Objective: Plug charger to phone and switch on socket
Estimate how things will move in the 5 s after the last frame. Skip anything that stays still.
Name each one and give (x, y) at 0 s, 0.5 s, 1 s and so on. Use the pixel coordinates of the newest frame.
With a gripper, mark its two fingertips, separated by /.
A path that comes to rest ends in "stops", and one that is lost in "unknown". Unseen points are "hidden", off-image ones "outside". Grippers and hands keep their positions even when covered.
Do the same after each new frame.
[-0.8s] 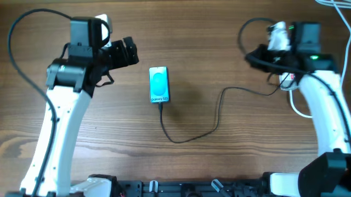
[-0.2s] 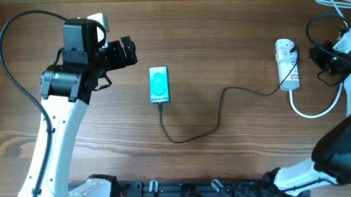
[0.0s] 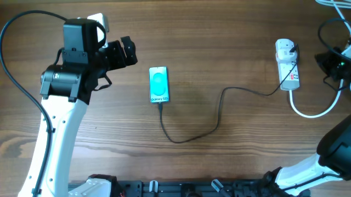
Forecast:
robot's right gripper: (318, 56)/(318, 56) (299, 61)/(299, 61) (298, 62)/(298, 62) (295, 62)/(295, 62) (292, 64)/(293, 64) (302, 63)/(302, 63) (307, 59)/(308, 59) (295, 62)/(295, 62) (294, 63)/(294, 63) (298, 62)/(298, 63) (295, 54)/(298, 54)

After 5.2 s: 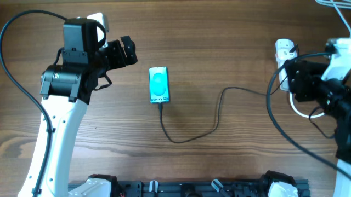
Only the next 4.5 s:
robot's left gripper: (104, 52)/(134, 46) (104, 52)/(134, 46) (104, 52)/(133, 46) (104, 52)/(133, 46) (104, 52)/(133, 46) (93, 53)/(124, 45) (83, 94)/(114, 90) (90, 102)/(118, 99) (95, 106)/(122, 103) (95, 106)/(122, 103)
robot's right gripper: (282, 63)/(303, 64) (281, 65)/(313, 70) (263, 76)/(299, 73) (252, 99)/(282, 96) (249, 101)/(279, 99) stops

